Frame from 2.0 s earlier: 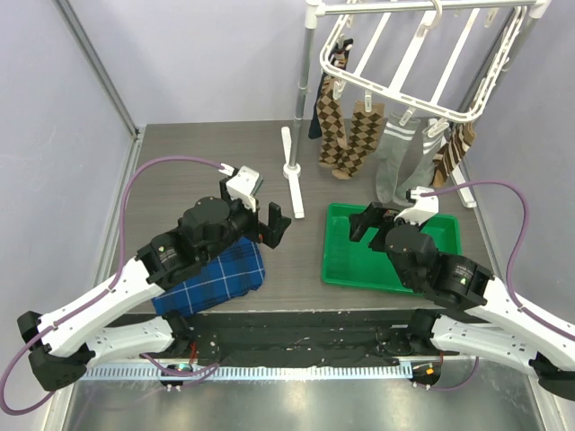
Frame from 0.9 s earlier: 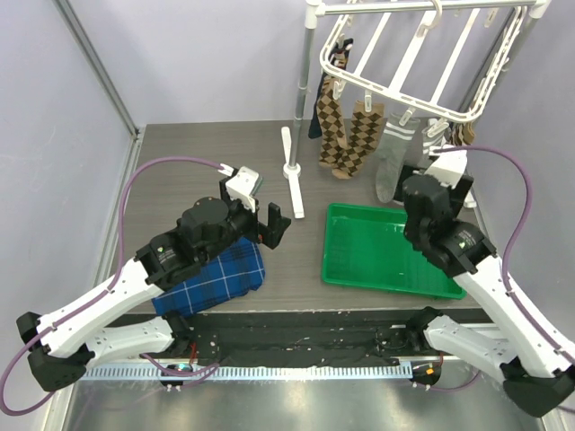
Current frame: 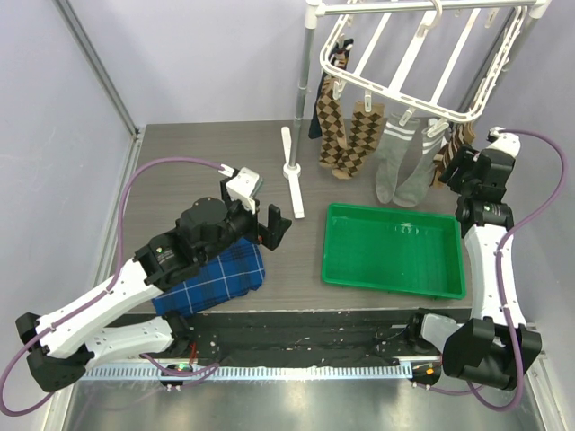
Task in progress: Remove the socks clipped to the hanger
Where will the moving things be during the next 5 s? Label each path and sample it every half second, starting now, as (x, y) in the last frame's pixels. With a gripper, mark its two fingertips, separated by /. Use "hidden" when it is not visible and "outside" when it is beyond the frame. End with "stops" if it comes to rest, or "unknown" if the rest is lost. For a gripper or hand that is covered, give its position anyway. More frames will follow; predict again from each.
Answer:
brown striped sock: (454, 154) (449, 168) (443, 178) (437, 172) (431, 167) (424, 170) (416, 175) (425, 176) (434, 177) (443, 179) (446, 178)
robot's left gripper: (260, 202)/(290, 220) (261, 202)/(291, 221) (286, 185)/(315, 204) (349, 178)/(375, 198) (386, 169)/(410, 190) (402, 187)/(402, 187) (396, 197)/(396, 197) (405, 202)/(405, 203) (421, 210)/(421, 210) (429, 210)/(429, 210) (437, 209)/(438, 209)
robot's right gripper: (448, 169)/(470, 178) (450, 167)/(450, 167) (441, 164)/(441, 164) (431, 162)/(431, 162) (428, 162)/(428, 162) (430, 159)/(442, 165) (474, 127)/(500, 143) (460, 130)/(483, 143) (462, 144)/(484, 158) (474, 132)/(497, 144) (465, 129)/(489, 136)

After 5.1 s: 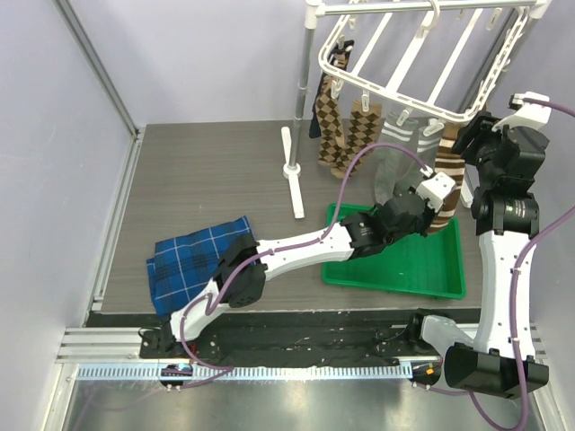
brown striped sock: (447, 178) (450, 182) (436, 181) (396, 158) (368, 161) (368, 169) (364, 172) (364, 174) (363, 181) (359, 203) (356, 225)
brown striped sock: (456, 144) (455, 145) hidden (441, 163) (431, 162) (423, 162) (412, 155) (414, 164) (428, 169) (424, 169) (421, 168)
grey sock with white stripes: (419, 166) (420, 165) (418, 165) (413, 174) (392, 165) (384, 167) (380, 155) (375, 152) (375, 154) stops
grey sock with white stripes: (391, 157) (390, 157) (393, 155) (384, 164) (372, 155) (367, 150) (361, 144) stops
white clip hanger: (422, 51) (421, 51) (420, 52) (419, 54) (426, 57) (432, 58) stops
robot's left gripper: (438, 209)/(438, 210) (448, 219)/(449, 219) (419, 224)/(419, 224) (368, 170)/(368, 170) (345, 170)/(345, 170) (346, 180)/(346, 180) (348, 183)/(348, 183) (349, 185)/(349, 185) (348, 186)/(349, 186) (346, 187)/(346, 187) (364, 223)/(364, 223)
robot's right gripper: (463, 130)/(487, 137) (458, 127)/(482, 132) (451, 125)/(477, 132) (447, 125)/(463, 134) (445, 121)/(450, 126) (441, 127)/(442, 127) (426, 128)/(423, 130) (404, 130)/(413, 127) (402, 128)/(407, 126) stops

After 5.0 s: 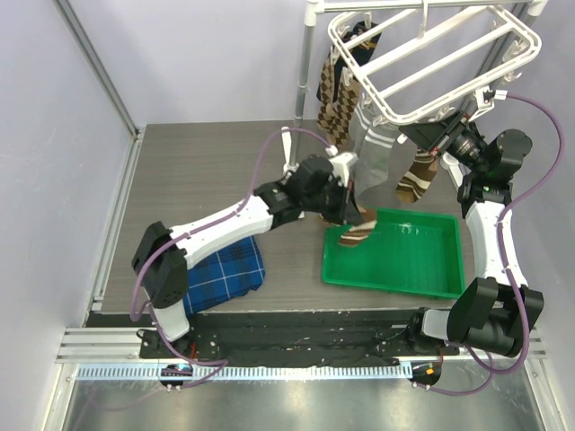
brown striped sock: (354, 224) (373, 241) (384, 253) (389, 258) stops
brown striped sock: (421, 168) (419, 167) (419, 164) (420, 164) (426, 164) (414, 167) (413, 172) (412, 177) (411, 181) stops
robot's left gripper: (361, 220)/(362, 220) (369, 225)/(388, 231) (384, 191)/(408, 200) (390, 184)/(415, 195) (402, 171)/(429, 182) (420, 173)/(423, 175) (418, 192)/(419, 193) (419, 201)/(420, 202) (416, 212)/(416, 213) stops
robot's right gripper: (403, 127)/(405, 127) (403, 128)/(404, 129) (403, 125)/(404, 126) (409, 118)/(410, 120) (412, 116)/(413, 118) (411, 118)/(412, 120) (415, 121)/(424, 128) (440, 119)/(452, 124) (442, 119)/(457, 118) (438, 113)/(450, 109) (433, 111)/(443, 105)

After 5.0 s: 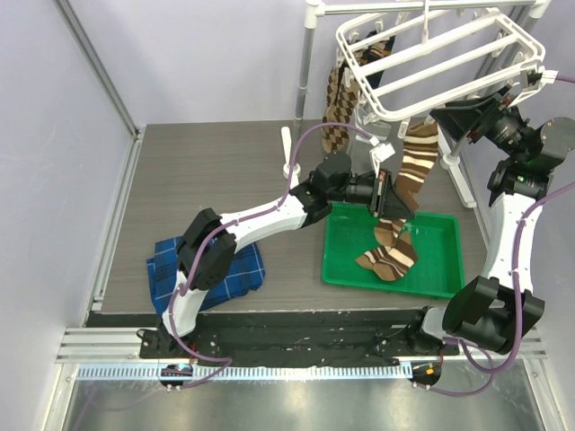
brown striped sock: (409, 182) (408, 181) (409, 181) (390, 212) (376, 241) (373, 255) stops
grey sock with white stripes: (372, 155) (372, 155) (373, 155) (373, 155) (373, 154) (370, 154) (370, 154) (372, 153) (372, 158) (371, 170) (373, 175)
robot's left gripper: (413, 214)/(414, 214) (413, 213)/(413, 213) (413, 213)/(414, 213) (413, 212)/(414, 212) (392, 232)/(394, 233) (362, 235)/(385, 243) (342, 194)/(372, 204) (358, 157)/(389, 170) (373, 168)/(373, 168) (372, 183)/(373, 183) (372, 190)/(372, 191)
robot's right gripper: (433, 111)/(443, 105) (432, 113)/(441, 107) (429, 111)/(437, 108) (431, 109)/(433, 108) (431, 108)/(434, 106) (432, 108)/(435, 106) (433, 107)/(436, 106) (432, 107)/(435, 106) (433, 106)/(436, 105) (443, 111)/(458, 118) (447, 118)/(464, 126)

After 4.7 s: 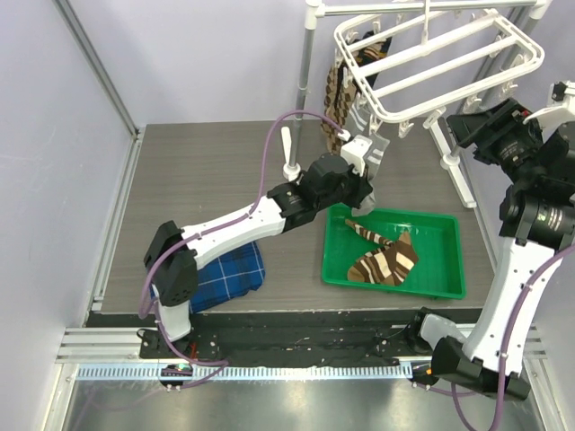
grey sock with white stripes: (369, 174) (375, 175) (382, 176) (386, 177) (388, 177) (388, 178) (388, 178) (388, 178) (388, 178) (380, 197) (365, 236)
grey sock with white stripes: (357, 141) (360, 140) (363, 140) (366, 140) (368, 141) (369, 143) stops
robot's left gripper: (371, 188)/(371, 188) (376, 190)/(376, 190) (384, 194)/(384, 194) (387, 196)/(387, 196) (391, 196)/(392, 196) (391, 197)/(392, 197) (391, 196)/(392, 196) (391, 196)/(392, 196) (392, 196)/(392, 196) (388, 204)/(388, 204) (364, 244)/(369, 248)
robot's right gripper: (451, 117)/(469, 127) (423, 115)/(438, 121) (408, 124)/(424, 131) (396, 126)/(413, 132) (382, 128)/(400, 133) (381, 127)/(399, 131) (389, 123)/(407, 127) (392, 125)/(412, 130) (395, 124)/(410, 128) (401, 123)/(403, 123) (398, 124)/(401, 124)

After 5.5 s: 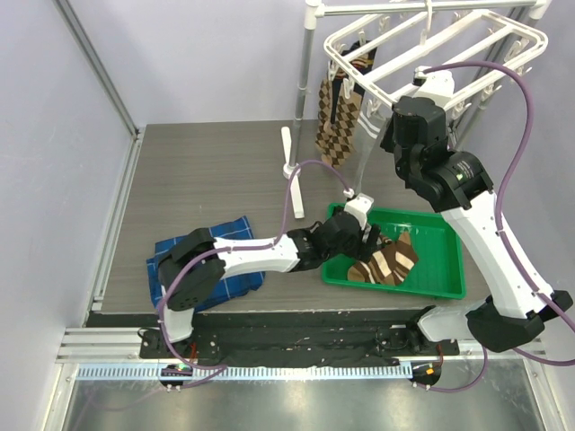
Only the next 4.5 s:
grey sock with white stripes: (366, 147) (364, 147) (364, 153) (367, 158) (367, 175) (375, 182) (379, 183) stops
robot's left gripper: (352, 233)/(376, 246) (346, 203)/(376, 217) (346, 154)/(376, 165) (366, 176)/(366, 176) (371, 183)/(371, 183) (376, 190)/(376, 190) (378, 195)/(378, 195) stops
robot's right gripper: (393, 125)/(396, 126) (391, 125)/(394, 125) (391, 124)/(395, 125) (392, 128)/(400, 130) (394, 135)/(416, 139) (364, 127)/(384, 129) (386, 117)/(406, 121) (386, 115)/(406, 120) (386, 109)/(408, 115) (386, 108)/(409, 114)

